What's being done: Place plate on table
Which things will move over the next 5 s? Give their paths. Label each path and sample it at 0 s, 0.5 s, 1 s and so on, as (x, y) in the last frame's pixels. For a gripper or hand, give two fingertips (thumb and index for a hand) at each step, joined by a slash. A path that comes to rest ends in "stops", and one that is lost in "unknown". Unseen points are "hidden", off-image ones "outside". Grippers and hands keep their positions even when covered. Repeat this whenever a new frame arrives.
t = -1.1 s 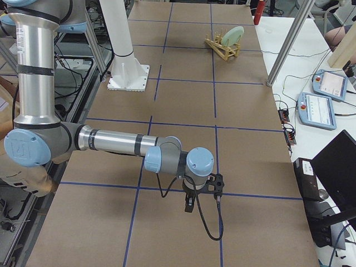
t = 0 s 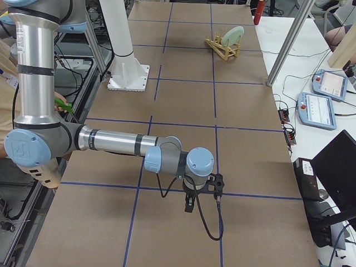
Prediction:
pale green plate: (233, 36) (233, 36) (233, 36) (233, 36) (233, 36) (233, 36) (219, 39) (206, 42) (188, 48) (186, 52) (183, 56)
right gripper: outside (223, 14)/(228, 13) (227, 16)/(233, 12) (231, 20)/(238, 15) (234, 24)/(239, 21) (235, 29)/(239, 27) (224, 33)/(227, 32) (213, 37)/(215, 36) (197, 50)/(199, 47) (197, 54)/(199, 51) (197, 58)/(199, 55)

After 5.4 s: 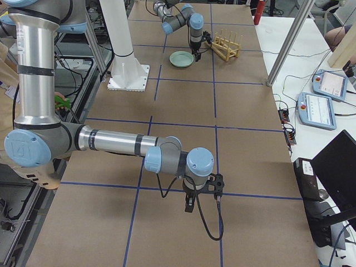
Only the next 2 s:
human hand: (67, 101)/(67, 109) (68, 104)/(67, 112) (69, 106)/(67, 113) (66, 99)/(63, 104) (72, 94)/(69, 100)

